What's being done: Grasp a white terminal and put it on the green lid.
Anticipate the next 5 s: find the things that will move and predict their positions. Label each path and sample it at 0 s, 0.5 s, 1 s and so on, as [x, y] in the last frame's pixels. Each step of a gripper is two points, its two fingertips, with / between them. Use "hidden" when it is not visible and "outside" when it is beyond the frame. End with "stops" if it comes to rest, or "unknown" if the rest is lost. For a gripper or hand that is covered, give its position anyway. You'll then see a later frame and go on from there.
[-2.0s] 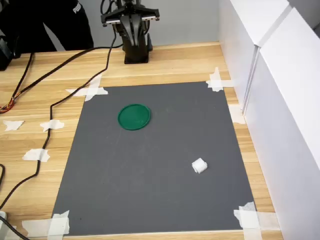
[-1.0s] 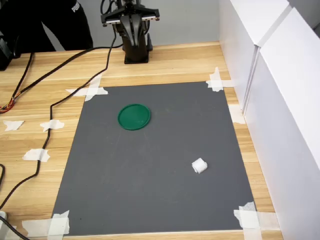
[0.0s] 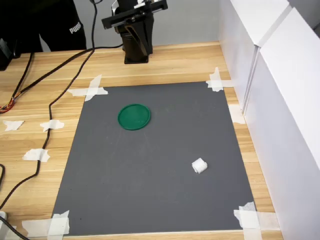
gripper: [148, 55]/[148, 55] [161, 64]/[143, 76] [195, 68]/[174, 91] [198, 99]/[179, 123] [214, 112]/[200, 136] [212, 133]/[197, 157] [209, 151]/[192, 173] [208, 152]/[192, 175] [208, 153]/[194, 173] [207, 156]/[195, 170] [204, 160]/[196, 170]

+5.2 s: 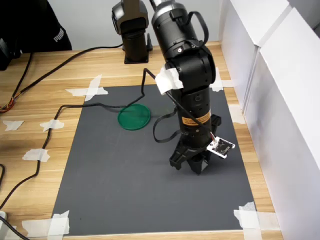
white terminal: [201, 164] [192, 123] [153, 98] [139, 98] [134, 106] [132, 109] [133, 112] stops
gripper: [205, 159]/[197, 169] [196, 124]/[188, 133] [158, 97]/[148, 105] [144, 97]/[135, 104] [139, 104]/[130, 111] [137, 107]/[128, 114] [139, 104]/[125, 116] [136, 86]/[123, 92] [102, 48]/[102, 48] [112, 54]/[112, 54] [117, 55]/[117, 55]

